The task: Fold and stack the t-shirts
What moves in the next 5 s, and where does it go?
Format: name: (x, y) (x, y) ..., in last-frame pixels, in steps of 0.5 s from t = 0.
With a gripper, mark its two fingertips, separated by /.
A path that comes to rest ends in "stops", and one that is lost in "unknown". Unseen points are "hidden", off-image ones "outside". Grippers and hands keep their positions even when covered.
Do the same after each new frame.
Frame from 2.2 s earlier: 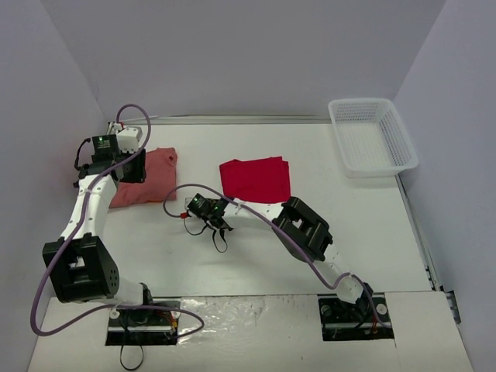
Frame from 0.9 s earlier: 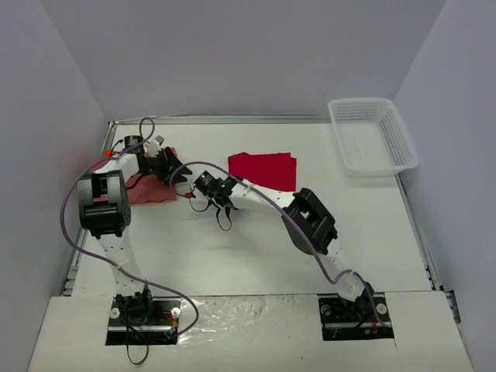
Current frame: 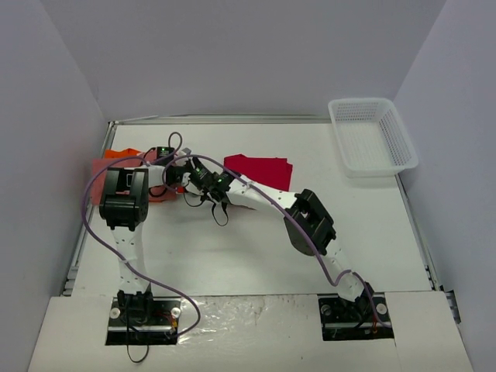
left gripper: (212, 173)/(205, 186) (217, 172)/(209, 188) (222, 170)/(215, 190) (225, 169)/(218, 192) (230, 168)/(225, 195) (233, 169)/(230, 196) (235, 170)/(233, 196) (235, 171)/(234, 197) (236, 174)/(235, 198) (236, 176)/(235, 199) (238, 188)/(236, 206)
right gripper: (231, 203)/(230, 194) (230, 202)/(229, 193) (230, 202)/(229, 193) (230, 201)/(229, 191) (230, 198)/(229, 189) (229, 197)/(229, 188) (229, 197)/(229, 188) (228, 197)/(228, 188) (227, 197)/(228, 188) (225, 198)/(228, 191) (204, 207)/(232, 209)

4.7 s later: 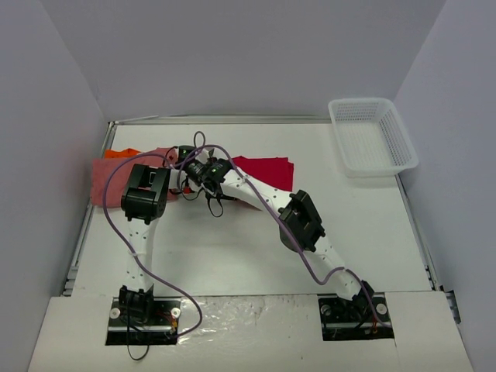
red folded t-shirt: (260, 183) (262, 184) (264, 188) (264, 194) (236, 187) (206, 176) (189, 170) (175, 167) (161, 164) (151, 164) (148, 173)
left gripper: (236, 177)/(236, 199) (239, 187)/(236, 202) (243, 188)/(239, 194) (242, 190)/(240, 192) (217, 179)/(215, 181) (191, 165)/(188, 167) (176, 157)/(174, 160) (162, 153)/(160, 155) (148, 149)/(146, 151) (134, 150)/(132, 153) (127, 165)/(124, 167)
right gripper: (224, 198)/(229, 193) (201, 200)/(229, 205) (234, 172)/(256, 172) (297, 147)/(311, 135) (303, 155)/(318, 144) (306, 161)/(321, 151) (304, 165)/(320, 155) (302, 167)/(318, 157) (301, 170)/(317, 160) stops

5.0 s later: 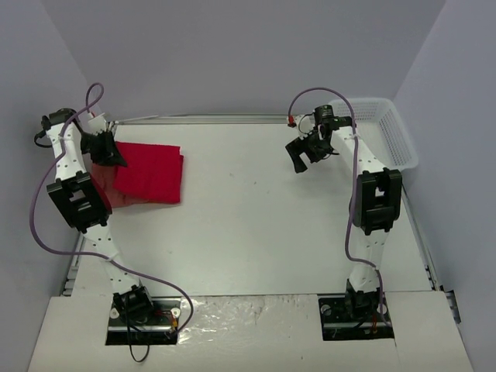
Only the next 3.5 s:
red folded t-shirt: (148, 173) (143, 176) (134, 176) (132, 178) stops
salmon pink folded t-shirt: (128, 180) (124, 180) (119, 179) stops
left gripper: (127, 164)/(125, 167) (120, 168)/(117, 170) (112, 167)/(109, 168) (109, 168)/(102, 170) (107, 169)/(94, 171) (140, 162)/(119, 162) (159, 173)/(136, 171) (171, 181)/(147, 178)
right gripper: (300, 172)/(315, 162) (298, 177)/(312, 166) (298, 177)/(312, 167) (299, 180)/(313, 169) (299, 181)/(313, 170) (308, 167)/(323, 157) (312, 178)/(328, 170) (315, 188)/(332, 181)

